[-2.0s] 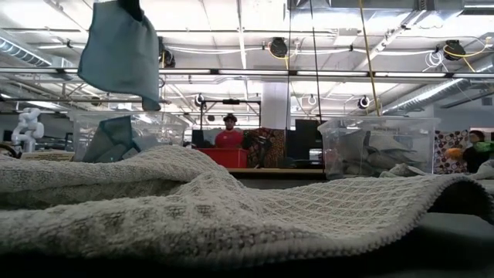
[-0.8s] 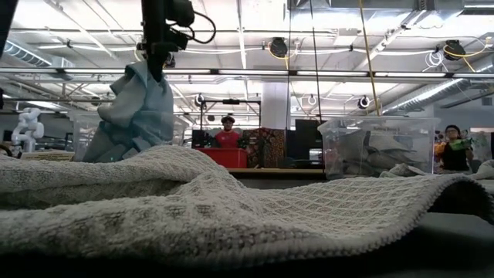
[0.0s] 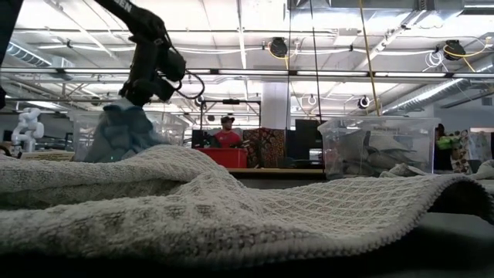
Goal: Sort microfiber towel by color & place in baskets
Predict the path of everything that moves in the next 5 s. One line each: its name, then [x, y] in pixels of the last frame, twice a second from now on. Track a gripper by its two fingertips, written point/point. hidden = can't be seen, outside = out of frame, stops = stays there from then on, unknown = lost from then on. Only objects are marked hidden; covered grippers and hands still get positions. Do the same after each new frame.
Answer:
robot's left gripper: [132, 121]/[132, 121] [132, 136]/[133, 136] [134, 133]/[139, 133] [141, 93]/[147, 91] [137, 47]/[142, 39] [108, 16]/[114, 1] [106, 4]/outside outside outside outside outside

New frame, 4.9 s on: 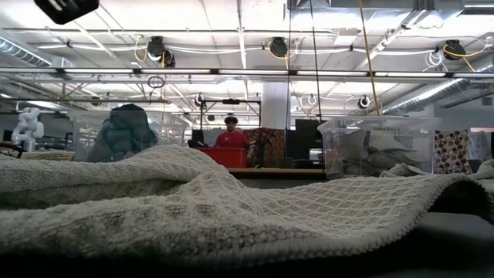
gray waffle-weave towel: [220, 208] [220, 208] [220, 208] [223, 201] [235, 158] [253, 93] [316, 42] [353, 64] [378, 111] [382, 128] [383, 135]
robot's left gripper: outside outside outside outside outside [74, 9]/outside [165, 37]/[150, 13] [192, 46]/[188, 27] [196, 50]/[194, 32] [198, 52]/[196, 35] [200, 53]/[198, 36]
robot's right gripper: outside outside/[203, 4] [120, 78]/[148, 94] [147, 210]/[169, 193] [206, 155]/[206, 154] [258, 27]/[258, 27] [315, 1]/[315, 1] [349, 23]/[349, 23] [371, 81]/[371, 81] [373, 124]/[373, 124] [380, 145]/[380, 145]

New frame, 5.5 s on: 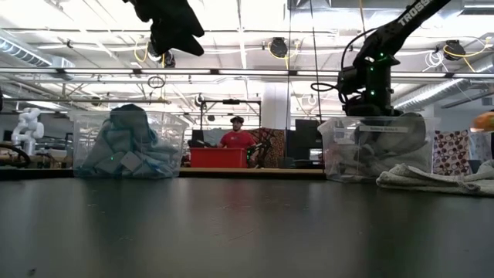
robot's left gripper: [201, 51]/[199, 33] [195, 46]/[191, 24] [171, 36]/[161, 7] [127, 20]/outside [67, 6]/outside outside outside outside outside outside outside
robot's right gripper: [376, 148]/[377, 148] [368, 133]/[377, 134] [356, 80]/[368, 86] [353, 41]/[362, 55] [332, 3]/[336, 25] outside/[319, 9] outside outside outside outside outside

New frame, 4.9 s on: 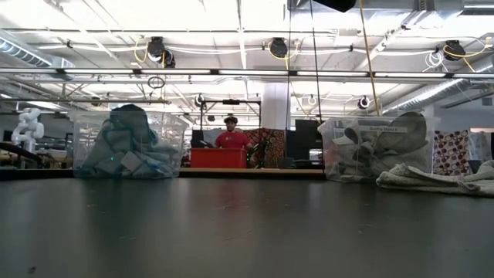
blue microfiber towel with tag: hidden [3, 188] [32, 137] [68, 95] [105, 64] [134, 43] [152, 29] [154, 26] [144, 37] [134, 60] [137, 89]
robot's left gripper: outside outside outside [70, 37]/[69, 37] [121, 10]/[121, 9] outside outside outside outside [146, 31]/[147, 31] [154, 68]/[155, 68]
robot's right gripper: outside outside outside/[325, 5] outside/[321, 13] outside/[312, 21] [316, 0]/[306, 27] [308, 11]/[302, 33] [291, 34]/[294, 41] [283, 33]/[287, 41] [276, 30]/[283, 39] [276, 32]/[283, 41]

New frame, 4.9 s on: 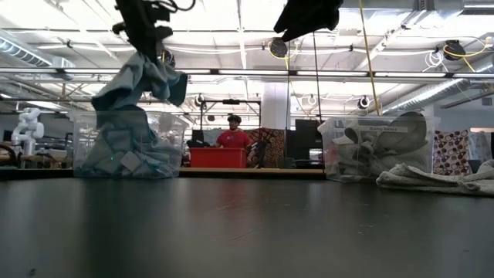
blue microfiber towel with tag: [139, 85] [131, 103] [123, 120] stops
robot's left gripper: [153, 61]/[154, 61] [147, 100]/[148, 100] [137, 122]/[138, 122] [134, 134]/[136, 134] [134, 133]/[139, 133] [141, 109]/[146, 108] [144, 73]/[149, 69] [164, 27]/[166, 19] outside outside outside
robot's right gripper: [276, 32]/[283, 40] [279, 35]/[286, 43] [280, 38]/[287, 45] [281, 39]/[288, 47] [285, 43]/[292, 50] [298, 32]/[304, 39] [336, 27]/[339, 34] [379, 38]/[376, 49] [409, 38]/[404, 51] [445, 69]/[436, 77] outside

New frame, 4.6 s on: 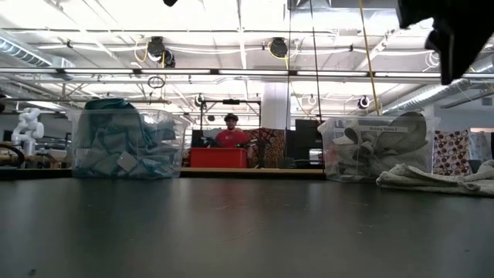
gray waffle-weave towel: [442, 179] [442, 179] [440, 180] [439, 181] [433, 180] [427, 171] [401, 127] [370, 75] [364, 68] [374, 91] [384, 114]
robot's right gripper: [455, 78]/[446, 84] outside outside outside [479, 204]/[483, 205] [442, 177]/[442, 177] [366, 100]/[366, 100] [344, 26]/[344, 26] [363, 29]/[363, 29] [382, 48]/[382, 47] [369, 87]/[369, 87]

